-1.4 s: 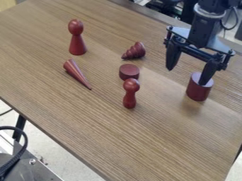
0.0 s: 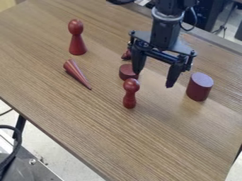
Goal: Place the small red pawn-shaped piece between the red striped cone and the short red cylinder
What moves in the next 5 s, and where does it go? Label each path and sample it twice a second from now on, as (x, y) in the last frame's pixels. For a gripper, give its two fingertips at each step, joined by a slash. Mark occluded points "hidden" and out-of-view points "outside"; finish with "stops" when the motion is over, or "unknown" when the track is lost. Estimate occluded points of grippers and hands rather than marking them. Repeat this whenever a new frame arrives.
small red pawn-shaped piece: (130, 93) (128, 97) (127, 97) (127, 97) (127, 97) (131, 85) (138, 63) (142, 49) (123, 48) (112, 50) (110, 57)
black robot gripper: (137, 74)/(169, 87) (124, 81)/(156, 90) (116, 82)/(148, 88) (114, 89)/(147, 95) (113, 97)/(145, 102) (118, 89)/(146, 93) (126, 70)/(150, 73) (131, 57)/(154, 58) (113, 56)/(135, 55) (103, 57)/(123, 56) (103, 64)/(122, 63)

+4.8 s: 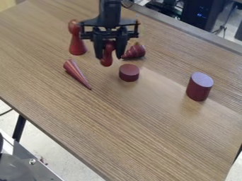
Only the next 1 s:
small red pawn-shaped piece: (108, 53) (107, 62) (105, 65)
black robot gripper: (99, 59)/(119, 59) (100, 68)/(119, 66) (95, 73)/(117, 68)

